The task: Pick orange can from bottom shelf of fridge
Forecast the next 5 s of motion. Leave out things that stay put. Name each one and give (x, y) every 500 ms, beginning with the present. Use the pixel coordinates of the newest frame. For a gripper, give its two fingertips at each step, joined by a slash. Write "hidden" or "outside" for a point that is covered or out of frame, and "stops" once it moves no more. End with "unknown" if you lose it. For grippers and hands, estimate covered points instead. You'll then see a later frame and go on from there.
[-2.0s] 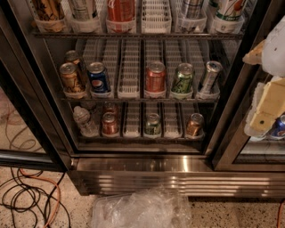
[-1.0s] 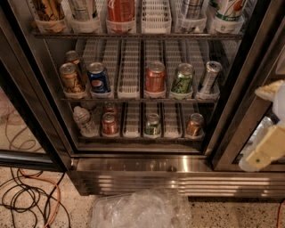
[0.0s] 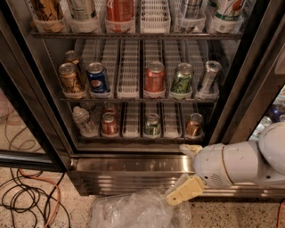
robot gripper: (180, 147)/(169, 201) (176, 147)/(165, 201) (174, 149)/(156, 203) (174, 150)/(148, 204) (176, 148)/(145, 201) (182, 146)/(146, 193) (198, 140)/(156, 176) (200, 140)/(157, 173) (194, 140)/(152, 174) (192, 135)/(151, 166) (187, 135)/(154, 159)

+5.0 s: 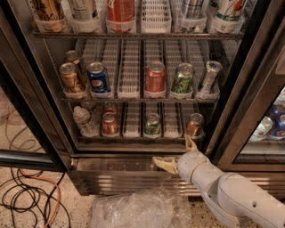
robot gripper: (187, 135)/(154, 159) (191, 124)/(158, 148) (198, 116)/(164, 140) (207, 109)/(171, 133) (209, 107)/(172, 131) (206, 108)/(173, 128) (209, 108)/(174, 127) (210, 110)/(176, 128) (209, 111)/(175, 132) (209, 112)/(174, 134) (208, 112)/(173, 134)

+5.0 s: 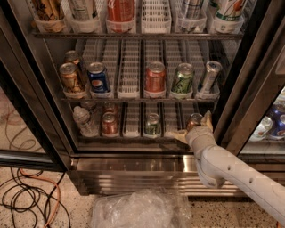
orange can: (195, 125) (195, 125) (195, 125) (195, 125) (194, 125) (193, 125) (193, 125) (193, 125) (193, 124) (188, 124) (186, 124)
robot gripper: (208, 112)/(173, 134) (208, 115)/(172, 135) (207, 116)/(172, 135) (207, 116)/(172, 135) (206, 116)/(176, 132) (204, 117)/(181, 127) (204, 117)/(183, 126) (204, 116)/(183, 125) (204, 115)/(184, 123) (199, 114)/(179, 120) (197, 113)/(177, 120)

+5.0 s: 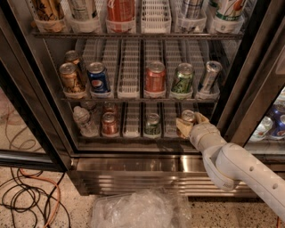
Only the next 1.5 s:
orange can: (186, 124) (179, 129) (169, 135) (163, 138)
robot gripper: (197, 113)/(177, 120) (189, 117)/(170, 127) (179, 122)/(161, 132) (172, 124)/(155, 134)

